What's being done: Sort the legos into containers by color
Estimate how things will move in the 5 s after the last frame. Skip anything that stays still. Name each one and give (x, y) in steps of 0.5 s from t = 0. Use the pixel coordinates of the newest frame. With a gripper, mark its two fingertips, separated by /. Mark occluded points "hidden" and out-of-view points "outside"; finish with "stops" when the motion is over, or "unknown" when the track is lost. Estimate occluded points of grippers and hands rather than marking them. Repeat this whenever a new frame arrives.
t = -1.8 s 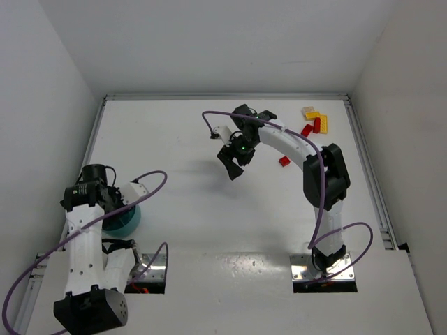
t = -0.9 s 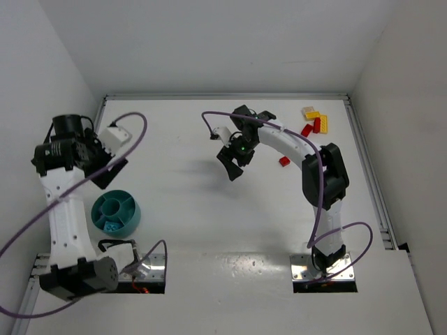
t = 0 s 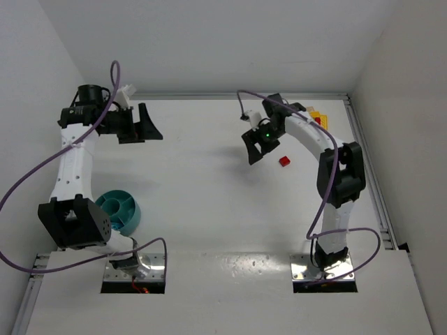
white lego brick: (308, 112) hidden (308, 112) (308, 112) hidden hidden hidden (251, 141) (235, 153) (210, 169) (204, 173)
short yellow lego brick: (313, 115) (313, 115) (313, 115) (313, 115) (313, 115) (311, 119) (310, 122) (303, 126) stops
robot's left gripper: (146, 140)/(163, 137) (157, 128)/(178, 132) (156, 127)/(177, 130) (155, 129)/(177, 132) (155, 130)/(176, 133) (154, 135)/(175, 138) (151, 141)/(172, 144) (152, 154)/(173, 159) (173, 163)/(184, 183) (192, 161)/(196, 182) (199, 165)/(202, 187)
robot's right gripper: (251, 163)/(262, 155) (295, 119)/(310, 114) (296, 107)/(316, 104) (303, 107)/(321, 107) (300, 109)/(315, 108) (301, 112)/(313, 111) (298, 120)/(306, 117) (267, 130)/(273, 126) (231, 159)/(230, 158) (211, 171)/(210, 174) (202, 174)/(201, 176)

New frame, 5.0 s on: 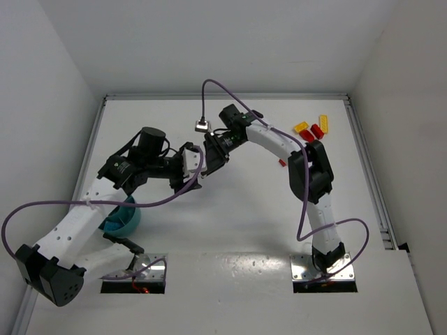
white lego brick: (203, 173) hidden hidden (187, 182) (168, 180) (136, 178) (119, 179) (118, 186) (117, 194) (117, 202) (117, 202)
robot's left gripper: (200, 165)/(202, 186) (200, 172)/(201, 181) (198, 175)/(199, 182) (188, 185)/(190, 192) (164, 178)/(168, 183) (129, 179)/(134, 183) (115, 180)/(120, 183) (115, 188)/(119, 192) (115, 190)/(120, 196) (107, 171)/(118, 180) (159, 141)/(175, 158)
robot's right gripper: (201, 174)/(201, 177) (201, 177)/(200, 179) (200, 178)/(199, 181) (207, 172)/(207, 171) (217, 167)/(219, 164) (219, 170)/(221, 166) (221, 172)/(223, 170) (222, 173)/(225, 170) (223, 174)/(225, 171) (233, 168)/(240, 164) (280, 147)/(296, 142)

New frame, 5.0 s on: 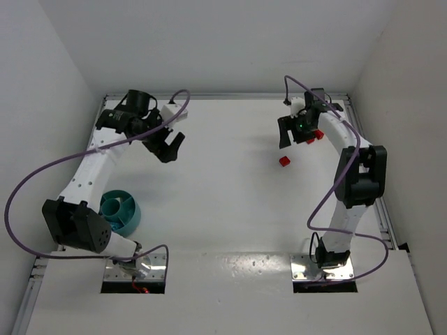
long yellow lego plate: hidden (323, 124) (323, 125) (323, 127) (306, 133) (242, 144) (207, 150) (198, 153) (188, 157) (182, 160) (127, 152)
red lego brick: (307, 136) (307, 136) (307, 136) (306, 136) (306, 137) hidden (297, 140) (297, 140) (297, 140) (297, 140) hidden
red lego brick: (317, 131) (317, 131) (317, 132) (316, 133) (315, 134) hidden (305, 139) stops
robot's left gripper: (159, 141)/(175, 158) (169, 131)/(188, 143) (170, 131)/(189, 143) (168, 131)/(188, 142) (157, 133)/(177, 141) (163, 133)/(176, 134) (176, 152)/(183, 147) (180, 152)/(184, 148) (182, 153)/(184, 151) (177, 155)/(179, 155) (124, 145)/(127, 147)
robot's right gripper: (280, 147)/(296, 142) (295, 120)/(314, 117) (317, 122)/(334, 124) (321, 125)/(330, 127) (310, 130)/(315, 130) (240, 143)/(243, 138) (207, 154)/(210, 147) (198, 158)/(199, 150) (189, 160)/(190, 152) (186, 167)/(191, 146) (214, 166)/(225, 145)

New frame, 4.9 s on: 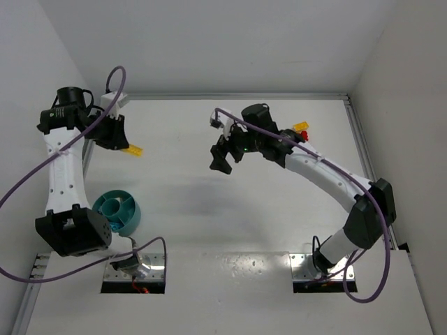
long yellow lego plate: (130, 149) (101, 179) (103, 195) (107, 200) (112, 205) stops
robot's left gripper: (127, 144)/(130, 145) (101, 177)/(105, 179) (103, 191)/(106, 193) (108, 200)/(111, 203) (97, 180)/(112, 188) (103, 134)/(129, 144) (113, 133)/(138, 142) (115, 134)/(140, 142) (119, 135)/(144, 142) (123, 136)/(147, 143) (125, 137)/(150, 143)
robot's right gripper: (211, 166)/(222, 144) (233, 170)/(246, 158) (238, 165)/(250, 154) (240, 168)/(253, 157) (259, 151)/(275, 144) (285, 124)/(304, 119) (297, 119)/(314, 113) (296, 122)/(312, 119) (308, 123)/(318, 124) (302, 126)/(310, 127) (302, 126)/(307, 127)

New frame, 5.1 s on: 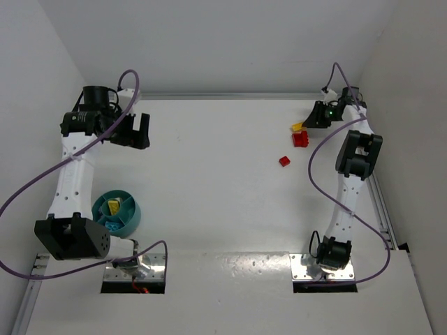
short yellow lego brick: (298, 127) (294, 126) (277, 128) (242, 140) (218, 150) (203, 158) (197, 163) (198, 166) (205, 178) (227, 196) (233, 204)
robot's left gripper: (125, 138)/(150, 144) (127, 142)/(150, 147) (145, 152)/(165, 159) (170, 155)/(184, 173) (182, 158)/(194, 178) (184, 153)/(197, 174) (184, 151)/(197, 172) (188, 157)/(194, 165) (190, 162)/(190, 163) (178, 161)/(192, 182) (174, 163)/(189, 183)
robot's right gripper: (303, 126)/(306, 127) (302, 128)/(302, 128) (283, 131)/(283, 131) (244, 147)/(244, 147) (218, 152)/(218, 153) (211, 157)/(212, 157) (206, 163)/(206, 163) (204, 165)/(204, 165) (204, 166)/(204, 166) (221, 182)/(226, 180) (236, 200)/(248, 187)

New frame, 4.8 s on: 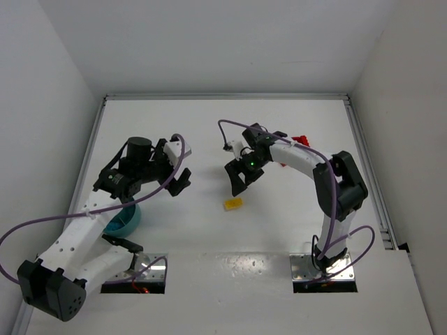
short yellow lego brick: (233, 204) (233, 204) (233, 204) (233, 204) (230, 200) (207, 177) (196, 169) (187, 171) (183, 169) (178, 163) (161, 155)
robot's left gripper: (176, 162)/(191, 182) (174, 165)/(189, 185) (171, 164)/(187, 183) (171, 164)/(187, 183) (165, 162)/(185, 178) (170, 163)/(187, 168) (181, 164)/(191, 164) (182, 166)/(189, 164) (183, 166)/(188, 164) (184, 167)/(187, 166) (167, 156)/(171, 157)
robot's right gripper: (233, 195)/(245, 185) (242, 207)/(246, 189) (241, 213)/(240, 194) (237, 211)/(235, 194) (237, 207)/(236, 200) (207, 178)/(208, 171) (198, 177)/(200, 170) (189, 173)/(191, 165) (186, 174)/(188, 166) (186, 173)/(188, 165) (197, 196)/(203, 173)

